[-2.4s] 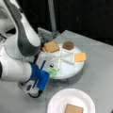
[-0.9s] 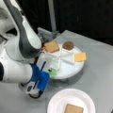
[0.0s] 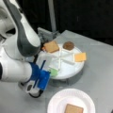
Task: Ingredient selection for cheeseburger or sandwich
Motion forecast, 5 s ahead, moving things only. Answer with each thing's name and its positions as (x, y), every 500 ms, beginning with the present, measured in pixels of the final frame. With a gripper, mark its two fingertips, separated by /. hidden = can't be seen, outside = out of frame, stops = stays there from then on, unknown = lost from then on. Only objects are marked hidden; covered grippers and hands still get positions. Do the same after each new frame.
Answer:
green lettuce leaf: (52, 72) (51, 72) (51, 72) (55, 86) (62, 96) (68, 105) hidden hidden hidden hidden hidden
gripper: (49, 74)/(50, 73) (49, 71)/(49, 70) (49, 72)/(49, 71) (52, 85)/(52, 85) (59, 94)/(59, 94) (70, 110)/(70, 110) (75, 111)/(75, 111) (75, 111)/(75, 111) (75, 110)/(75, 109) (74, 110)/(74, 109) (73, 110)/(74, 110)

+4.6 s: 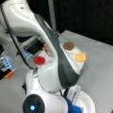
gripper: (74, 110)/(74, 109) (73, 111)/(73, 110) outside/(73, 111) outside/(72, 111) (72, 111)/(73, 111) (75, 111)/(75, 110) outside/(76, 108) outside/(72, 107) outside/(66, 100) (61, 103)/(70, 85) (58, 76)/(70, 63)

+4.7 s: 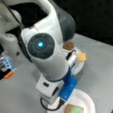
red tomato slice: hidden hidden hidden (39, 60) (39, 60) (39, 60) (39, 60) (39, 60) (39, 60) (40, 63) (42, 68)
brown meat patty: (69, 46) (69, 46) (69, 46) (69, 46) (69, 46) (69, 46) (69, 46) (69, 46) (69, 46) (65, 46) (60, 45)
yellow cheese slice: (80, 57) (80, 57) (80, 57) (80, 57) (80, 57) (80, 57) (80, 57) (80, 57) (80, 57) (79, 55) (76, 50)
gripper: (60, 94)/(71, 78) (58, 67)/(70, 57) (57, 59)/(67, 50) (59, 57)/(68, 48) (57, 59)/(66, 51) (56, 60)/(64, 52) (55, 61)/(63, 53) (54, 63)/(62, 55) (54, 64)/(62, 56) (57, 65)/(62, 56) (57, 65)/(58, 54)

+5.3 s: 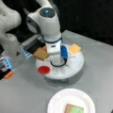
gripper: (58, 64)/(58, 54) (58, 64)/(58, 54) (57, 61)/(58, 51) (56, 51)/(60, 41) (46, 53)/(54, 42) (33, 57)/(44, 47) (31, 63)/(44, 53) (33, 71)/(45, 61) (36, 72)/(47, 62) (35, 73)/(46, 63) (35, 75)/(45, 64)

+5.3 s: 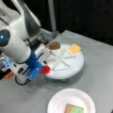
gripper: (35, 75)/(45, 64) (37, 75)/(46, 63) (34, 75)/(42, 63) (35, 74)/(43, 62) (37, 75)/(44, 62) (39, 77)/(46, 64) (39, 77)/(47, 64) (40, 76)/(47, 63) (40, 76)/(47, 63) (42, 72)/(46, 66) (44, 69)/(45, 68)

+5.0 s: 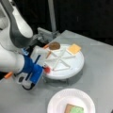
red tomato slice: (45, 70) (43, 71) (46, 74) (58, 93) (66, 105) hidden hidden hidden hidden (77, 111) (74, 111)
gripper: (44, 69)/(45, 68) (43, 71)/(43, 70) (45, 74)/(46, 73) (58, 93)/(58, 92) (66, 110)/(66, 109) (70, 110)/(71, 109) (76, 111)/(76, 110) (76, 111)/(76, 111) (78, 111)/(78, 110) (76, 111)/(77, 110) (74, 111)/(74, 111)

